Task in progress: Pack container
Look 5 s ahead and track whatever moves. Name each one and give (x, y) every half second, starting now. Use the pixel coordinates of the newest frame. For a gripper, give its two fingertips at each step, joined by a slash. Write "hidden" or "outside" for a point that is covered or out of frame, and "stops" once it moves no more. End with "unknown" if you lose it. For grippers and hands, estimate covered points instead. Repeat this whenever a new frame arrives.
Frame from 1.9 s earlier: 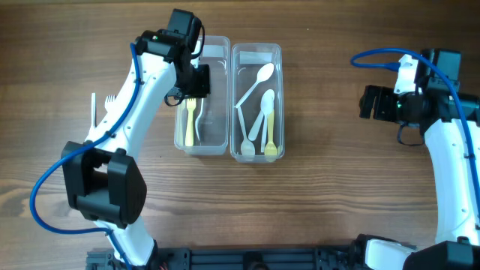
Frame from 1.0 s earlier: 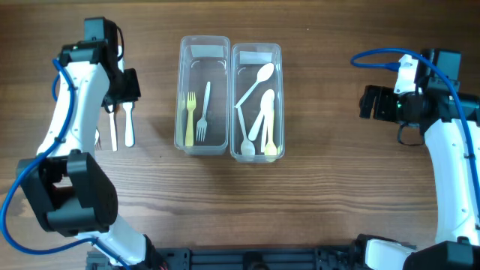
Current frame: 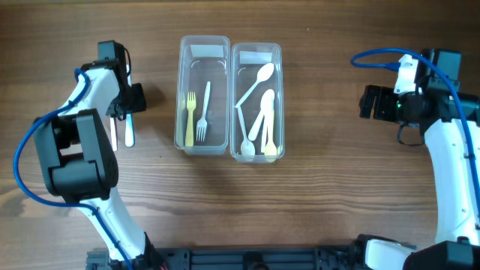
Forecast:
white plastic fork: (204, 112) (204, 112) (205, 112) (211, 110) (216, 110) stops
light blue plastic fork: (129, 121) (131, 114) (129, 106) (169, 114) (202, 121) stops
white plastic fork: (112, 122) (112, 122) (112, 122) (112, 122) (112, 122) (112, 122) (112, 122) (119, 117) (116, 105) (177, 91) (205, 113)
robot's left gripper: (126, 112)/(140, 109) (134, 112)/(134, 112) (126, 86)/(127, 86) (198, 89)/(200, 89) (156, 81)/(179, 80) (85, 94)/(108, 85) (107, 113)/(126, 105) (117, 112)/(121, 111) (115, 107)/(116, 107) (185, 74)/(187, 74) (154, 77)/(180, 74)

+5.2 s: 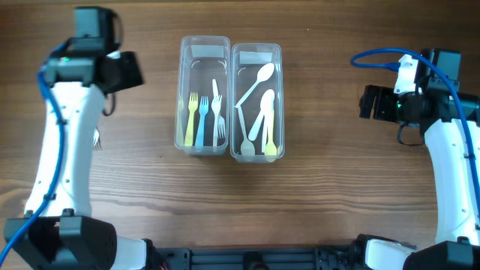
white plastic fork: (94, 121) (94, 121) (94, 121) (99, 116) (105, 110) (193, 75) (203, 91) (211, 104) stops
robot's left gripper: (103, 80)/(131, 73) (69, 112)/(91, 103) (91, 121)/(111, 115) (105, 118)/(110, 117) (106, 110)/(106, 110) (191, 75)/(191, 75) (204, 81)/(214, 81) (162, 72)/(191, 69) (112, 74)/(148, 63) stops
robot's right gripper: (362, 102)/(400, 107) (362, 102)/(400, 107) (362, 102)/(400, 107) (362, 102)/(400, 107) (362, 102)/(400, 107) (362, 102)/(400, 107) (362, 102)/(400, 107) (362, 102)/(400, 107) (362, 102)/(400, 107) (377, 106)/(429, 106) (379, 153)/(440, 141)

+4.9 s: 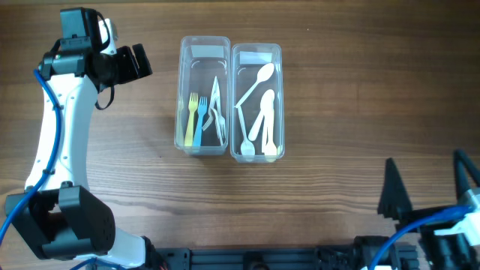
robot's left gripper: (112, 75)/(148, 63) (112, 75)/(148, 63) (112, 75)/(148, 63) (112, 75)/(148, 63) (112, 74)/(148, 63) (61, 75)/(120, 73) (87, 156)/(139, 159) (126, 146)/(166, 148) (130, 147)/(169, 150) stops
robot's right gripper: (391, 154)/(455, 145) (339, 142)/(383, 130) (330, 144)/(371, 132) stops

